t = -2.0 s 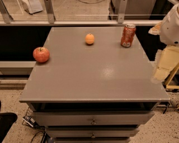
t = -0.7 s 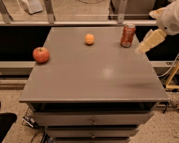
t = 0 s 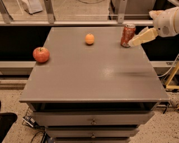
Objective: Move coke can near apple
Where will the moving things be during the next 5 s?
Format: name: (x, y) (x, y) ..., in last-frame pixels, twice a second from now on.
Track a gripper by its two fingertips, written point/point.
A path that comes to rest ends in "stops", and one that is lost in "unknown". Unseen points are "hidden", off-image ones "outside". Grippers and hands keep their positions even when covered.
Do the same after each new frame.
robot gripper with yellow fingers: (130, 43)/(150, 13) (126, 45)/(147, 19) (126, 45)/(147, 21) (125, 44)/(146, 22) (126, 39)/(147, 20) (126, 38)/(146, 20) (126, 39)/(147, 22) (126, 38)/(145, 25) (124, 37)/(141, 26) (123, 35)/(135, 28) (124, 34)/(130, 28)

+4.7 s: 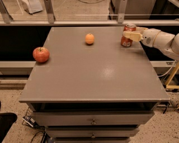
red coke can: (128, 35) (128, 35) (127, 34) (127, 33) (127, 29) (123, 29) (117, 31) (107, 35) (95, 41) (83, 46) (74, 48)
robot gripper with yellow fingers: (124, 34)/(131, 28) (124, 33)/(130, 28) (123, 33)/(129, 28) (122, 32)/(128, 27) (123, 28)/(129, 23) (118, 28)/(125, 22) (111, 30)/(118, 24) (101, 34)/(109, 27) (89, 40)/(97, 32) (77, 46)/(85, 37) (68, 49)/(76, 39)

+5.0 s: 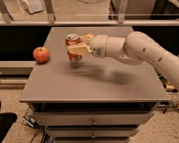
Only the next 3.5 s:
red coke can: (74, 48) (69, 48) (64, 48) (62, 49) (61, 49) (61, 50) stops
robot gripper with yellow fingers: (68, 49)/(76, 39) (63, 49)/(71, 40) (59, 49)/(66, 40) (57, 50)/(64, 40) (56, 50)/(63, 41) (56, 51)/(63, 42) stops

